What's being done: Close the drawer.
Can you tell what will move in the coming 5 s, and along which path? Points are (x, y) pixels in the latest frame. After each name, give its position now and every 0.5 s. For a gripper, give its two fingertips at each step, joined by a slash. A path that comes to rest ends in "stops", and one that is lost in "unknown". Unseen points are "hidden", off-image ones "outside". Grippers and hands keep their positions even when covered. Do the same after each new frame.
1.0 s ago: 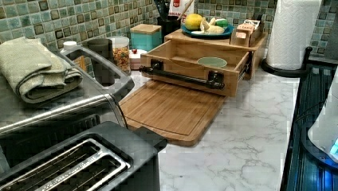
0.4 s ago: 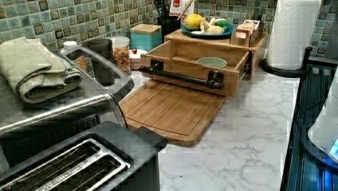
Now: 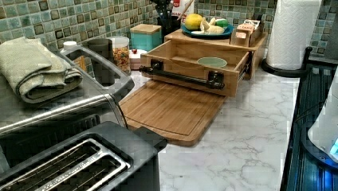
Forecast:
wooden drawer with black handle: (195, 65) (195, 65) (195, 65) (195, 65) (195, 65) (195, 65) (195, 65) (197, 64) (198, 63) (204, 58) (212, 52)
light green bowl: (212, 66) (212, 66) (212, 66) (212, 66) (212, 66) (212, 66) (212, 65) (213, 64) (214, 63) (217, 61) hidden
black robot gripper: (163, 24)/(166, 24) (158, 30)/(162, 30) (154, 41)/(158, 41) (155, 68)/(159, 68) (159, 90)/(164, 90) (166, 94)/(170, 94) (166, 88)/(169, 88) (169, 85)/(173, 85) (171, 83)/(174, 83) (180, 76)/(183, 76) (191, 68)/(194, 68)

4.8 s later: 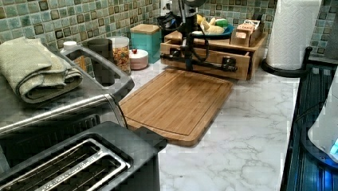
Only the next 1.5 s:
black robot gripper: (188, 71)/(191, 71) (193, 65)/(197, 65) stops

